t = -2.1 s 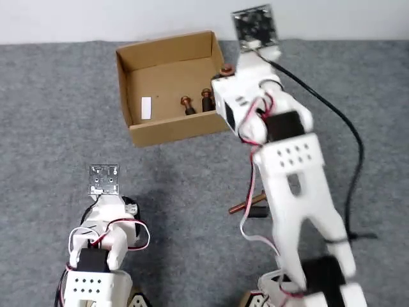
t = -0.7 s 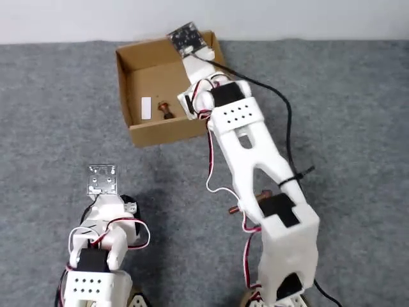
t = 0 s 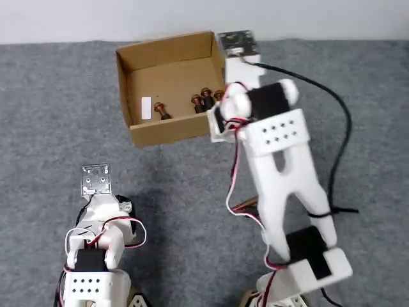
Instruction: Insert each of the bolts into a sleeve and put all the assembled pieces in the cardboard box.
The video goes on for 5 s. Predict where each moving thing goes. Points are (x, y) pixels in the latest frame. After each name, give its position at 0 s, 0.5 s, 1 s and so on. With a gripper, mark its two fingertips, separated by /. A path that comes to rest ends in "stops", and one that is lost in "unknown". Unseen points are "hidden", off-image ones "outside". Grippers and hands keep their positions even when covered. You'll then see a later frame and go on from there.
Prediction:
black sleeve: (257, 212) (257, 212) hidden hidden hidden hidden (254, 199) hidden hidden hidden (325, 215)
left gripper: (113, 197)/(119, 196) (113, 197)/(119, 196) (113, 197)/(119, 196) (113, 196)/(118, 195) (112, 196)/(118, 195) (112, 196)/(118, 195) (112, 196)/(118, 195) (119, 193)/(125, 193) (127, 190)/(134, 190) (145, 189)/(152, 190) (183, 188)/(191, 193)
right gripper: (223, 127)/(237, 124) (249, 193)/(263, 187) (251, 203)/(263, 194) (253, 213)/(262, 200) (252, 218)/(259, 204) (250, 211)/(257, 202) (249, 202)/(258, 198) (269, 207)/(280, 207) (296, 215)/(306, 219) (314, 215)/(325, 223) (318, 209)/(331, 218)

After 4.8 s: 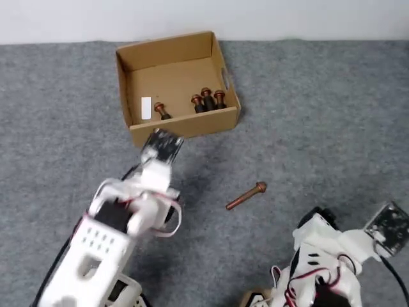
copper bolt: (247, 196) (247, 196) (248, 196) (248, 196) hidden hidden hidden hidden (169, 170) (171, 177) (175, 183)
black sleeve: (325, 216) (325, 215) (325, 215) (325, 215) (324, 215) (318, 215) (296, 214) (273, 213) (250, 213) (230, 218) (211, 222)
left gripper: (165, 191)/(172, 194) (210, 184)/(220, 191) (226, 186)/(238, 197) (243, 188)/(255, 202) (250, 183)/(259, 193) (248, 176)/(255, 182) (217, 172)/(227, 177) (187, 167)/(199, 172) (161, 166)/(174, 170) (162, 171)/(176, 174) (165, 176)/(180, 177)
right gripper: (318, 209)/(331, 218) (318, 209)/(331, 218) (318, 209)/(331, 218) (318, 209)/(331, 218) (316, 209)/(330, 218) (310, 209)/(324, 217) (288, 209)/(302, 215) (265, 210)/(280, 213) (241, 212)/(257, 212) (221, 219)/(236, 214) (203, 225)/(217, 216)

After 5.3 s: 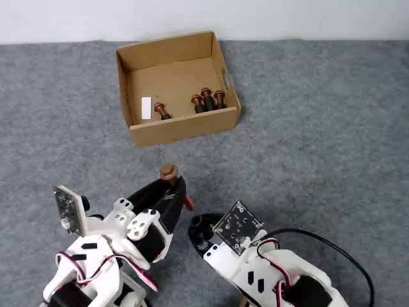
copper bolt: (177, 186) (183, 190) (182, 189) (186, 196) (194, 210) (197, 217) (206, 213) (231, 201) (254, 186) (246, 134) (213, 67)
black sleeve: (199, 225) (197, 222) (199, 219) (201, 217) (201, 217) (199, 219) (207, 215) (231, 203) (253, 189) (255, 176) hidden
left gripper: (166, 178)/(182, 178) (172, 182)/(188, 182) (171, 181)/(186, 180) (174, 186)/(190, 186) (183, 200)/(199, 203) (187, 210)/(204, 218) (163, 195)/(179, 205) (124, 180)/(130, 181) (116, 188)/(122, 188) (116, 194)/(122, 194) (115, 198)/(121, 198)
right gripper: (192, 228)/(205, 217) (188, 226)/(203, 213) (190, 222)/(204, 210) (192, 220)/(205, 207) (193, 219)/(205, 205) (193, 221)/(206, 206) (198, 214)/(213, 200) (222, 199)/(239, 192) (244, 183)/(262, 183) (235, 134)/(252, 134) (205, 70)/(219, 68)

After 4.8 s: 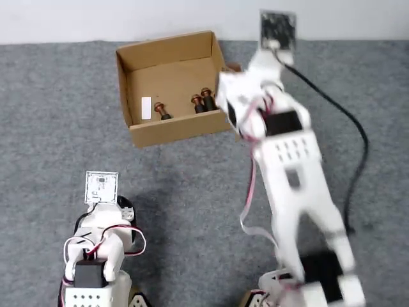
copper bolt: (231, 77) (194, 73) (179, 91) hidden hidden hidden (182, 106) stops
right gripper: (221, 78)/(236, 78) (188, 78)/(201, 75) (175, 101)/(187, 97) (176, 108)/(190, 104) (181, 102)/(196, 99) (192, 94)/(207, 91) (230, 100)/(244, 99) (284, 137)/(296, 138) (289, 191)/(298, 193) (279, 199)/(286, 200) (277, 204)/(282, 203)

